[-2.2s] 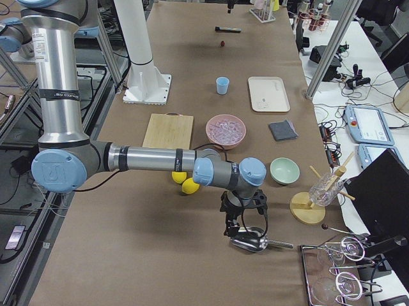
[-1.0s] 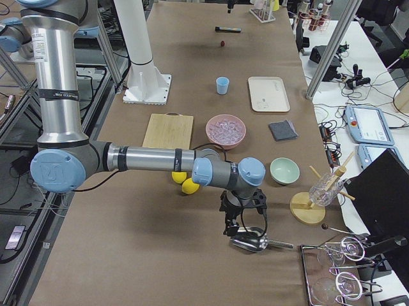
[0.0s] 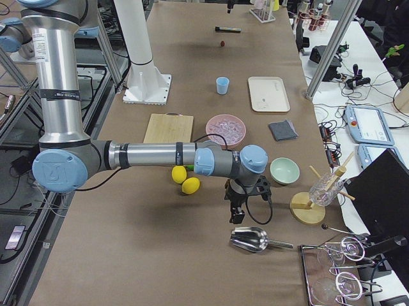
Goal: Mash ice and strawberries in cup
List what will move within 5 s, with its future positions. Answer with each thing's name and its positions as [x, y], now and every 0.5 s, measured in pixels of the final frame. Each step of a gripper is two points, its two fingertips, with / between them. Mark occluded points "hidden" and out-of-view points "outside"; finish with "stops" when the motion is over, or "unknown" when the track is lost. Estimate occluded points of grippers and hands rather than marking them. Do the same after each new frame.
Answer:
robot's right gripper: [227, 199]/[232, 220] [231, 166]/[237, 185] [228, 134]/[235, 151] [226, 116]/[234, 131] [224, 111]/[233, 124] [222, 115]/[232, 128] [224, 121]/[233, 133] [224, 120]/[234, 133] [223, 121]/[234, 133] [224, 122]/[236, 133] [225, 119]/[238, 130]

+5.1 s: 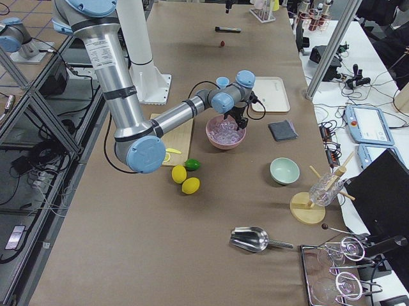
clear ice cube: [225, 126] [225, 126] [225, 126] [225, 126] [225, 126] [225, 127] [225, 126] [227, 121] [229, 116] [231, 97] [231, 80]
robot's right gripper: [225, 119]/[238, 130] [225, 119]/[236, 128] [224, 121]/[234, 129] [224, 120]/[232, 127] [221, 124]/[229, 130] [221, 124]/[229, 130] [221, 125]/[228, 130] [223, 125]/[227, 127] [227, 115]/[231, 117] [228, 96]/[232, 99] [231, 76]/[235, 79]

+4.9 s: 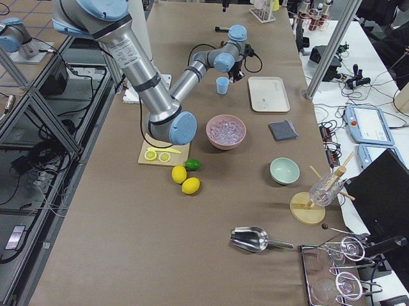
robot's right gripper: [231, 78]/[234, 81] [228, 73]/[231, 75] [222, 75]/[226, 78] [221, 77]/[226, 80] [221, 72]/[230, 80] [229, 81]/[238, 92] [237, 103]/[247, 114] [238, 117]/[247, 129] [234, 122]/[242, 134] [228, 124]/[236, 135] [228, 126]/[235, 135]

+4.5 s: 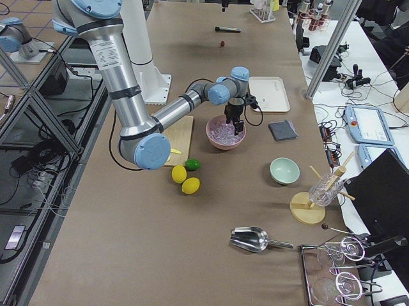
clear ice cube: [229, 133] [229, 133] [229, 133] [229, 133] [228, 133] [229, 132] [230, 129] [230, 118] [230, 103] [228, 87] [227, 75]
robot's right gripper: [228, 124]/[236, 135] [228, 126]/[235, 135] [230, 128]/[235, 135] [229, 131]/[233, 137] [227, 130]/[231, 134] [228, 131]/[231, 135] [229, 129]/[232, 132] [231, 119]/[234, 122] [230, 102]/[232, 105] [227, 84]/[229, 86] [226, 73]/[229, 76]

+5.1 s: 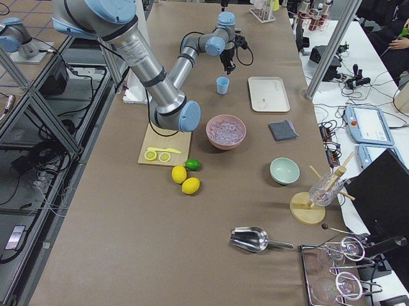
robot's right gripper: [226, 72]/[229, 75] [225, 73]/[227, 76] [225, 73]/[227, 76] [225, 75]/[227, 78] [228, 77]/[231, 81] [232, 93]/[235, 99] [229, 113]/[231, 120] [226, 120]/[228, 128] [221, 123]/[223, 133] [217, 127]/[218, 135] [215, 129]/[216, 135]

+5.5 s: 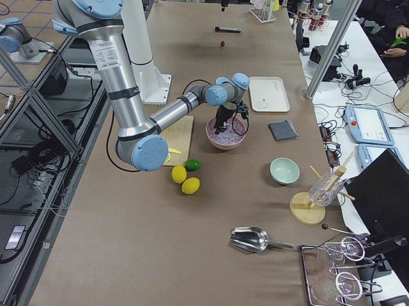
robot's right gripper: [215, 129]/[216, 134] [219, 128]/[220, 133] [221, 129]/[222, 134] [220, 129]/[221, 134] [223, 124]/[223, 129] [221, 128]/[221, 134] [219, 127]/[220, 134] [219, 129]/[219, 135] [218, 128]/[219, 134] [218, 128]/[218, 133] [220, 128]/[220, 131]

